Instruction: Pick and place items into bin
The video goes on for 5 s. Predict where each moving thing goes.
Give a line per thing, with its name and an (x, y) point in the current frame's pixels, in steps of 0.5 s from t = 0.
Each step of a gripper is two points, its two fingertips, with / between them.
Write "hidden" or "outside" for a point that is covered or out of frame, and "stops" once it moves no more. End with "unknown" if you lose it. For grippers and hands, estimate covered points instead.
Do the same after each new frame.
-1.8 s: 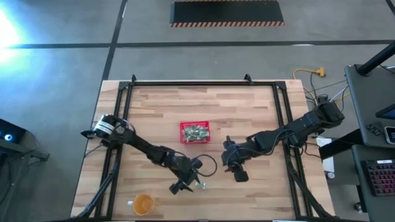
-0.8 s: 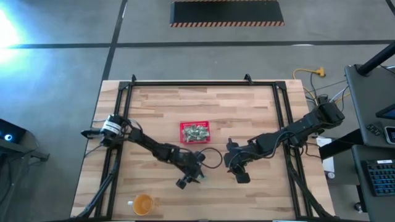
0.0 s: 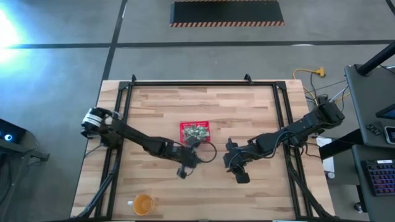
robot's left gripper: (202, 163)/(202, 163) (197, 131)/(197, 131) (195, 127)/(195, 131) (197, 120)/(197, 127) (179, 102)/(182, 110) (158, 101)/(162, 109) (154, 109)/(157, 118) (152, 120)/(153, 130) (146, 116)/(146, 126) (148, 115)/(150, 124) (151, 118)/(153, 126)
robot's right gripper: (227, 172)/(226, 168) (227, 171)/(226, 169) (225, 171)/(224, 168) (217, 158)/(216, 156) (227, 129)/(226, 126) (243, 120)/(243, 117) (244, 124)/(244, 121) (245, 131)/(245, 128) (253, 124)/(253, 121) stops

